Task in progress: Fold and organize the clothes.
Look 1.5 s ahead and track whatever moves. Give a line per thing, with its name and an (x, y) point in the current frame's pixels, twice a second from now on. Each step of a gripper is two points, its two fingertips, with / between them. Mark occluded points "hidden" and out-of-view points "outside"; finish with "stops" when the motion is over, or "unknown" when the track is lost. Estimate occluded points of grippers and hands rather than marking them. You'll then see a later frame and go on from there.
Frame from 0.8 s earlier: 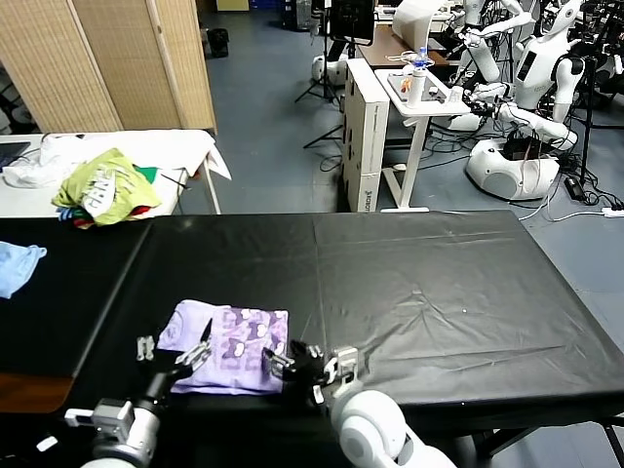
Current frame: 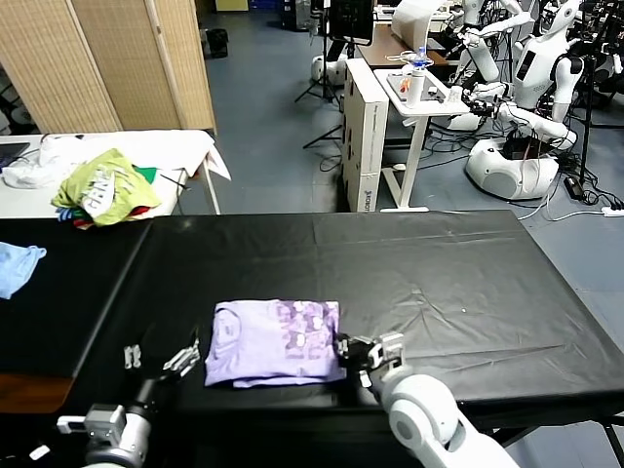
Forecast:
robot's left gripper: (155, 322)/(201, 323) (157, 324)/(201, 322) (146, 332)/(192, 331) (140, 351)/(188, 350)
robot's right gripper: (326, 331)/(323, 332) (366, 322)/(337, 330) (384, 302)/(347, 314) (411, 323)/(369, 337)

